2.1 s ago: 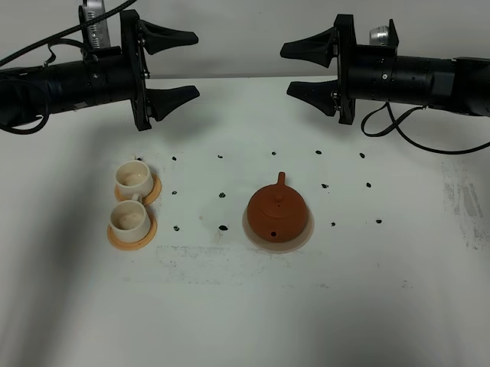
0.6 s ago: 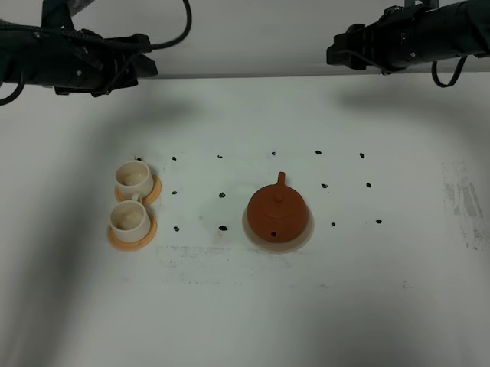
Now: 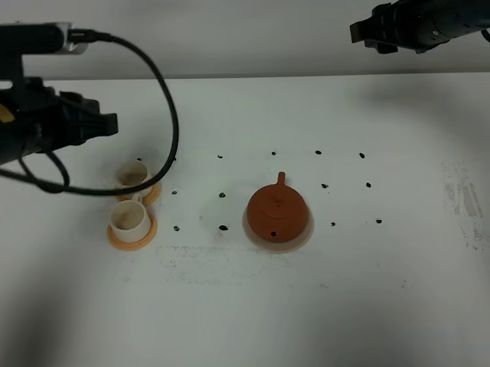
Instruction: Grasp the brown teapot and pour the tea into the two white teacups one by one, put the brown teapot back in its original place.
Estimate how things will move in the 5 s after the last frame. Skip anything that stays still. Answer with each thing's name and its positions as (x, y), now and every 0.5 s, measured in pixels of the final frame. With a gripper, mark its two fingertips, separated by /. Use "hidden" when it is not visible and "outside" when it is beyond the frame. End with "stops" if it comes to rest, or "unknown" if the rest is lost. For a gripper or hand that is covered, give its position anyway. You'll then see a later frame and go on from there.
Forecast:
left gripper: (116, 124)/(99, 108) (13, 220)/(0, 200) outside outside outside outside outside outside outside outside outside
right gripper: (351, 34)/(370, 23) (358, 69)/(370, 52) (282, 124)/(288, 94) (250, 146)/(254, 110) (229, 167)/(231, 127) (207, 202)/(207, 157) (220, 226)/(220, 178) (234, 176)/(237, 137) (207, 128)/(224, 103) (215, 143)/(232, 123) (238, 155)/(252, 135)

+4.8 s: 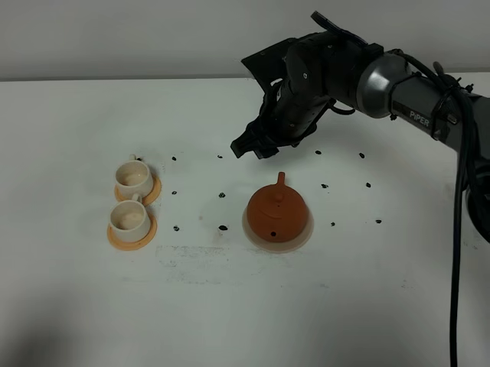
right gripper: (234, 150)/(250, 130) (243, 164)/(256, 143) (248, 173)/(259, 151) (251, 174)/(262, 153) (255, 174)/(267, 154) (255, 177)/(267, 156) (254, 184)/(265, 160) (258, 186)/(270, 164) (265, 183)/(276, 162) (272, 187)/(282, 165) (279, 191)/(288, 168)

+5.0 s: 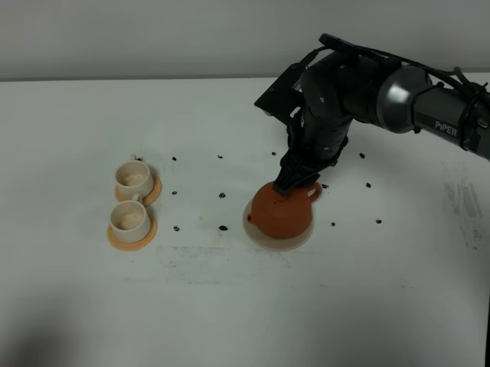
right gripper: (279, 190)/(288, 168) (279, 192)/(289, 169) (279, 194)/(289, 171) (280, 195)/(290, 171) (282, 195)/(293, 172) (284, 195)/(295, 172) (283, 191)/(294, 170) (287, 183)/(297, 159) (303, 190)/(312, 161) (314, 196)/(321, 166) (323, 215)/(326, 182)

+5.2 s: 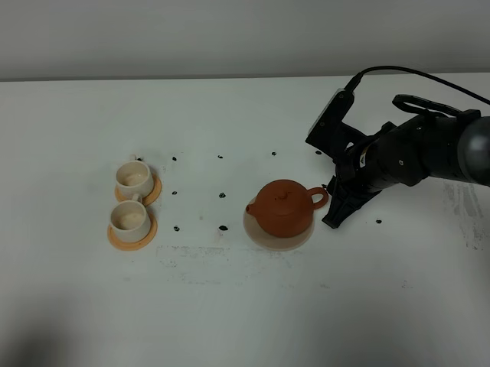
right gripper: (328, 224)/(328, 190) (323, 215)/(324, 182) (323, 224)/(321, 187) (325, 228)/(320, 192) (322, 234)/(315, 197) (319, 236)/(312, 200) (320, 236)/(312, 202) (325, 241)/(317, 209) (322, 243)/(313, 214) (318, 245)/(309, 218) (318, 248)/(309, 223)

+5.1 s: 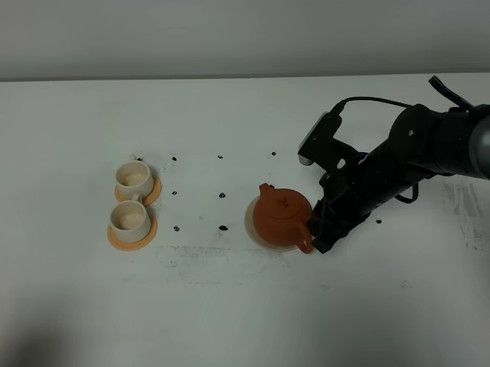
right gripper: (318, 249)/(309, 224) (310, 243)/(302, 221) (309, 248)/(301, 228) (310, 247)/(302, 227) (318, 243)/(312, 225) (338, 222)/(339, 204) (303, 185)/(325, 173) (270, 192)/(304, 199) (255, 200)/(293, 212) (248, 205)/(285, 213) (251, 213)/(289, 221)

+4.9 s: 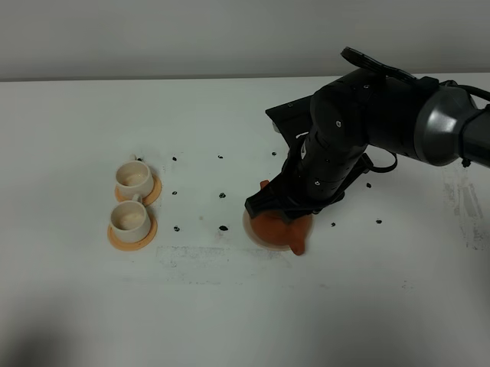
brown teapot: (280, 216) (280, 216) (280, 216) (280, 216) (280, 216) (280, 216) (280, 215) (274, 209) (241, 185) (191, 190) (182, 174)
right gripper: (250, 210)/(287, 219) (255, 220)/(292, 226) (254, 225)/(292, 231) (255, 231)/(293, 237) (256, 237)/(295, 242) (258, 241)/(297, 242) (260, 242)/(299, 239) (257, 236)/(293, 230) (237, 231)/(267, 208) (205, 249)/(225, 209) (197, 232)/(217, 194)

